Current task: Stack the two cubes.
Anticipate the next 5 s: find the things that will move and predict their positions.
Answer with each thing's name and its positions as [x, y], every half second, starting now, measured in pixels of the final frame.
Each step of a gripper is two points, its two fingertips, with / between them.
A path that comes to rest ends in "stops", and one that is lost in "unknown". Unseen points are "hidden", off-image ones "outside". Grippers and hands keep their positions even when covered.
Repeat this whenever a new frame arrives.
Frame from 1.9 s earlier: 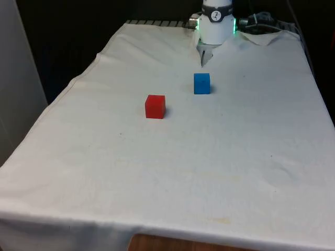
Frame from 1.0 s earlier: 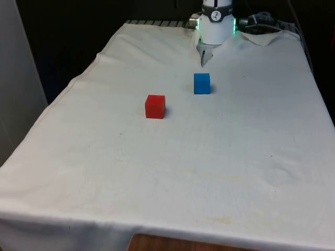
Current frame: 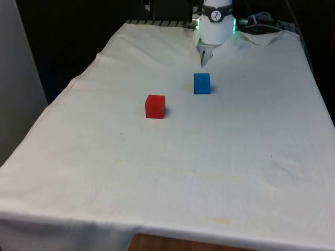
robot gripper: [152, 19]/[191, 21] [143, 31]/[181, 35] [141, 36]/[177, 41] [141, 47]/[178, 51] [137, 56]/[172, 59] [134, 67]/[168, 69] [135, 78]/[168, 80] [138, 84]/[171, 84] [139, 91]/[172, 91] [139, 97]/[172, 96] [136, 101]/[168, 101]

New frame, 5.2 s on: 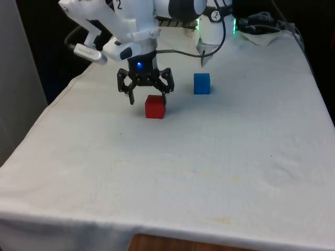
red cube: [155, 107] [155, 107] [155, 107] [152, 106] [149, 105] [148, 96] [147, 84] [148, 70] [153, 54] [158, 44] [163, 40]
robot gripper: [132, 104]/[165, 104] [132, 107]/[164, 107] [134, 107]/[165, 108] [137, 108]/[162, 109] [140, 107]/[159, 109] [138, 99]/[158, 100] [136, 86]/[158, 88] [137, 71]/[160, 73] [142, 56]/[164, 57] [147, 46]/[169, 47] [153, 42]/[174, 44]

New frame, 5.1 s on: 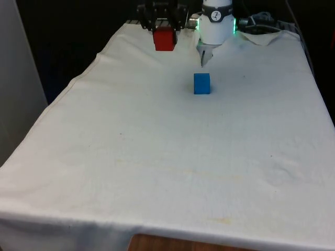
red cube: [164, 39] [172, 37] [179, 36] [190, 38] [196, 40] [202, 43] [206, 52] [207, 62] [206, 67] [203, 69] [203, 69]
robot gripper: [154, 41]/[175, 43] [162, 41]/[182, 41] [170, 40]/[190, 40] [180, 42]/[200, 42] [186, 44]/[206, 44] [192, 47]/[211, 47] [197, 56]/[216, 55] [198, 66]/[217, 66] [196, 72]/[215, 71] [194, 74]/[212, 73] [190, 72]/[214, 72]

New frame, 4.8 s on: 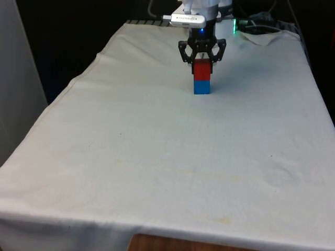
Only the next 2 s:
robot gripper: [193, 73]/[211, 73] [187, 71]/[217, 70] [188, 59]/[220, 58] [189, 48]/[222, 47] [191, 37]/[225, 35]

